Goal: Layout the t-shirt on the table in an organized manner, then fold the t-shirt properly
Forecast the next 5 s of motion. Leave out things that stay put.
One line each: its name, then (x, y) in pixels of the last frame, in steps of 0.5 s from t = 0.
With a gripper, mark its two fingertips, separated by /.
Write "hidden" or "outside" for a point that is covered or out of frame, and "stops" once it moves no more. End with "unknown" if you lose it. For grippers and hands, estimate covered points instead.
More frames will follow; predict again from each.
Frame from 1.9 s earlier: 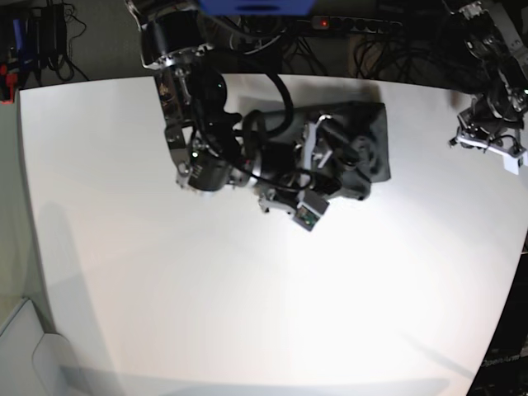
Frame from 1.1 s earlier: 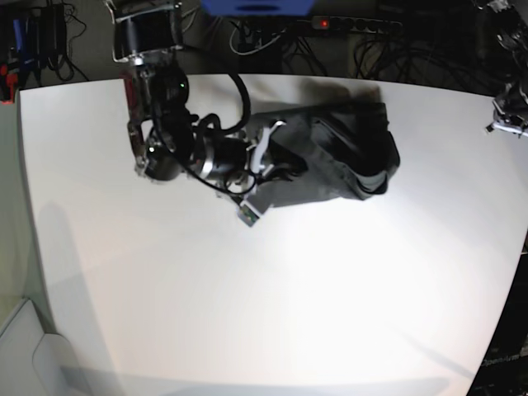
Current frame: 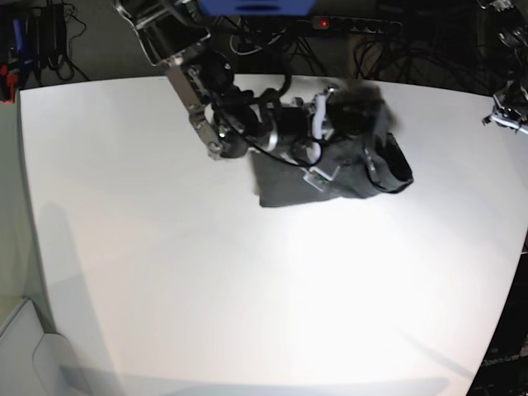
dark grey t-shirt: (325, 153) (326, 152) (326, 152) (327, 152) (327, 152) (321, 153) (302, 157) (286, 164) (266, 173) (240, 172) (242, 174)
robot's left gripper: (500, 122)/(500, 122) (511, 101)/(511, 101) (499, 111)/(497, 112) (467, 137)/(437, 144) (412, 152)/(382, 158) (382, 163)/(356, 171) (356, 172)/(346, 176) (320, 199)/(315, 198) (273, 224)/(270, 219) (220, 222)/(220, 216) (224, 215)/(224, 208)
robot's right gripper: (360, 123)/(358, 125) (375, 142)/(373, 145) (291, 183)/(289, 185) (266, 174)/(263, 176) (232, 175)/(212, 192) (216, 170)/(196, 185) (201, 177)/(180, 192) (116, 190)/(94, 195) (56, 165)/(36, 166) (39, 147)/(19, 147) (41, 143)/(20, 142)

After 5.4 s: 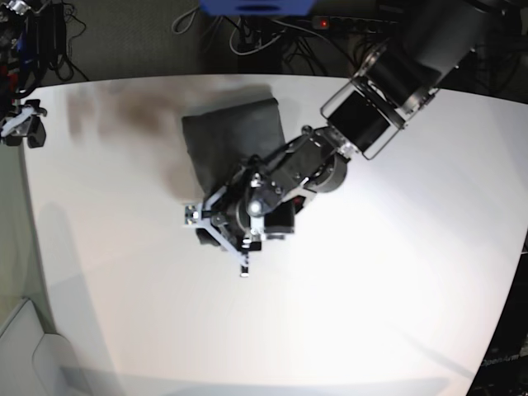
robot's left gripper: (232, 229)/(232, 210) (230, 252)/(231, 202) (237, 281)/(231, 229) (306, 300)/(286, 275) (456, 205)/(456, 205) (492, 173)/(491, 172) (501, 162)/(501, 162) (466, 96)/(466, 96) (370, 15)/(370, 15) outside (344, 23)/(344, 23)
robot's right gripper: (44, 142)/(24, 141) (44, 143)/(24, 142) (54, 148)/(34, 149) (86, 152)/(66, 155) (164, 180)/(163, 180) (177, 139)/(176, 139) (206, 127)/(204, 128) (187, 93)/(186, 94) (157, 11)/(156, 11) outside (132, 11)/(131, 11)

